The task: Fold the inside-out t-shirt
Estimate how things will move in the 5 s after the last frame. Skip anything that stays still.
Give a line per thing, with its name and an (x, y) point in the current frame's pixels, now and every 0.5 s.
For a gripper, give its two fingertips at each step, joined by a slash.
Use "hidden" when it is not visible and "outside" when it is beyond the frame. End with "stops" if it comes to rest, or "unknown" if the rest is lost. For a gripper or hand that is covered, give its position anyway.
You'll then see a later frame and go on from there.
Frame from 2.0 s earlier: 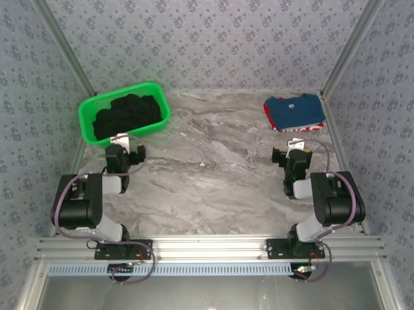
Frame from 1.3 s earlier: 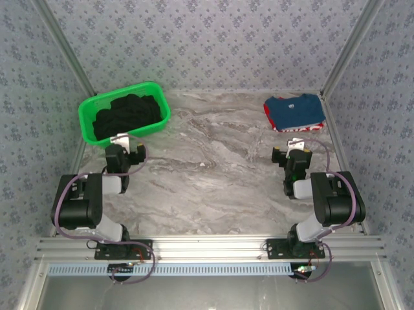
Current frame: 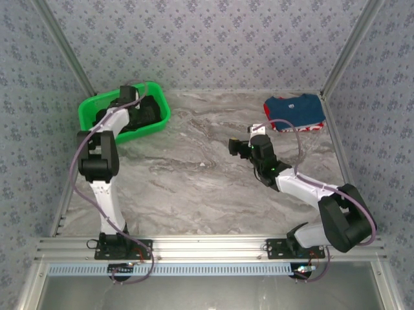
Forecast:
black t-shirt: (128, 116) (156, 121) (185, 125) (212, 129) (228, 131) (228, 131) (226, 131) (219, 142) (217, 142) (210, 126) (209, 119)
robot's left gripper: (135, 120)/(150, 116) (127, 89)/(127, 89) (139, 42)/(140, 42) (208, 124)/(222, 127) (173, 152)/(187, 151) (195, 172)/(199, 172) (185, 147)/(185, 147) (177, 176)/(177, 176) (172, 171)/(172, 171) (162, 146)/(162, 146) (161, 105)/(161, 105)
robot's right gripper: (234, 139)/(256, 138) (235, 140)/(257, 141) (242, 135)/(265, 135) (260, 141)/(283, 143) (214, 158)/(231, 154) (227, 147)/(244, 146) (226, 125)/(242, 119) (192, 137)/(205, 127) (202, 143)/(202, 142) (224, 90)/(225, 90) (228, 81)/(229, 81)

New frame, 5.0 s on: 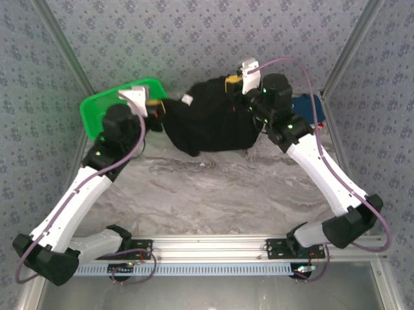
black t-shirt: (209, 119) (204, 125) (211, 142) (224, 161) (226, 161) (223, 161) (204, 165) (204, 164) (208, 161) (210, 159) (211, 159)
robot's left gripper: (161, 103)/(161, 103) (125, 56)/(125, 56) (144, 46)/(144, 46) (158, 106)/(169, 105) (186, 177)/(198, 177) (184, 179)/(184, 179) (157, 181)/(161, 180) (170, 170)/(182, 169) (207, 178)/(216, 184) (213, 164)/(223, 169) (233, 203)/(237, 216)
robot's right gripper: (228, 80)/(228, 80) (259, 61)/(260, 60) (243, 55)/(245, 55) (242, 121)/(258, 116) (249, 154)/(264, 153) (246, 166)/(257, 167) (223, 171)/(235, 170) (231, 161)/(242, 161) (238, 141)/(247, 143) (250, 140)/(261, 142) (257, 158)/(268, 161)

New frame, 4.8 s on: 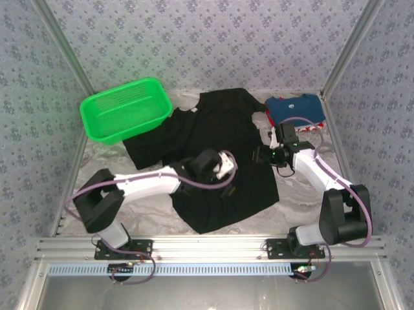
black t-shirt: (211, 159) (211, 159) (211, 160) (210, 158) (209, 155) (207, 152) (207, 149) (208, 148) (208, 147) (206, 145) (205, 143)
robot's left gripper: (223, 177)/(231, 187) (228, 217)/(230, 229) (232, 216)/(233, 224) (232, 214)/(232, 214) (229, 192)/(229, 192) (221, 177)/(221, 177) (214, 162)/(214, 162) (213, 150)/(213, 150) (214, 131)/(214, 131) (217, 130)/(217, 130) (223, 110)/(223, 110)
robot's right gripper: (256, 157)/(268, 160) (259, 158)/(271, 160) (260, 162)/(271, 164) (260, 162)/(271, 165) (260, 162)/(271, 165) (243, 176)/(253, 176) (226, 190)/(235, 186) (218, 184)/(225, 178) (213, 168)/(220, 164) (217, 152)/(223, 149) (205, 157)/(212, 153)

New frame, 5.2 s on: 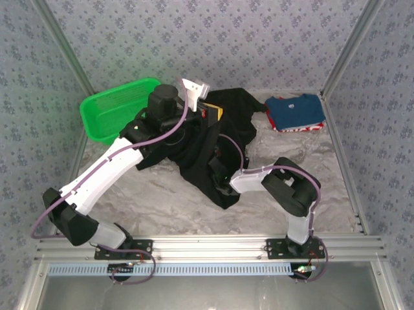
black t-shirt: (205, 143) (205, 143) (205, 144) (205, 144) (208, 143) (207, 145) (201, 139) (199, 140) (190, 135) (193, 137) (197, 140)
robot's left gripper: (221, 111)/(221, 111) (224, 114)/(224, 114) (223, 109)/(223, 109) (217, 111)/(217, 111) (207, 93)/(207, 93) (184, 81)/(184, 81) (148, 76)/(148, 76) (157, 88)/(157, 88) (142, 56)/(142, 56) (144, 86)/(144, 86) (159, 118)/(159, 118)
robot's right gripper: (202, 161)/(210, 156) (201, 152)/(211, 147) (205, 142)/(217, 137) (210, 141)/(225, 137) (209, 140)/(227, 135) (221, 144)/(223, 144) (218, 143)/(218, 143) (198, 141)/(199, 141) (197, 155)/(197, 154) (197, 146)/(197, 146) (210, 142)/(211, 141)

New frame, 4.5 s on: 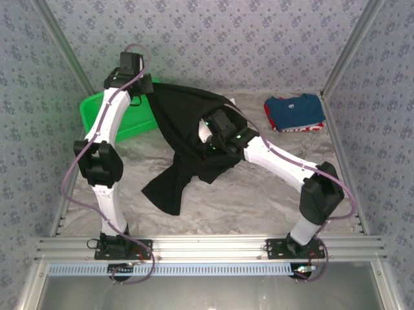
black t-shirt: (193, 137) (197, 140) (202, 143) (207, 142) (210, 135) (212, 142) (213, 142) (214, 143) (216, 145) (220, 146) (221, 134)
robot's left gripper: (144, 86)/(144, 86) (159, 119)/(159, 119) (166, 133)/(177, 132) (196, 137)/(208, 140) (185, 142)/(199, 147) (192, 121)/(203, 124) (185, 117)/(185, 117) (171, 140)/(171, 140) (162, 147)/(165, 146) (189, 125)/(200, 127) (174, 119)/(174, 119)
robot's right gripper: (197, 146)/(198, 145) (211, 141)/(211, 141) (203, 114)/(203, 113) (195, 107)/(195, 107) (203, 98)/(204, 98) (204, 109)/(205, 109) (211, 114)/(212, 114) (214, 99)/(215, 99) (220, 95)/(221, 95) (218, 101)/(218, 100) (230, 82)/(231, 82)

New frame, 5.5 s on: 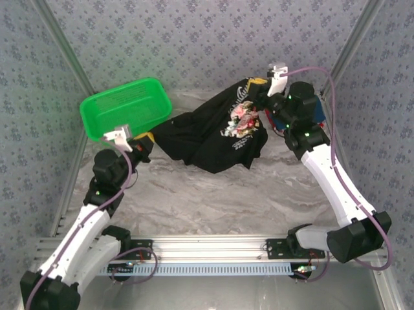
black t-shirt: (217, 131) (225, 150) (223, 167) (219, 167) (219, 167) (220, 164) (221, 162) (224, 161) (225, 161) (210, 126) (223, 117)
robot's left gripper: (150, 133)/(150, 133) (157, 164)/(157, 164) (160, 151)/(160, 151) (165, 141)/(165, 141) (165, 141)/(165, 141) (166, 141)/(166, 141) (167, 136)/(167, 136) (179, 145)/(189, 146) (189, 163)/(196, 166) (147, 104)/(147, 104) (138, 62)/(138, 62)
robot's right gripper: (250, 81)/(250, 81) (249, 109)/(250, 109) (246, 152)/(247, 152) (217, 154)/(228, 145) (199, 148)/(208, 139) (207, 135)/(210, 133) (221, 121)/(222, 121) (240, 118)/(240, 118) (239, 119)/(240, 119) (264, 79)/(264, 79) (301, 35)/(301, 35)

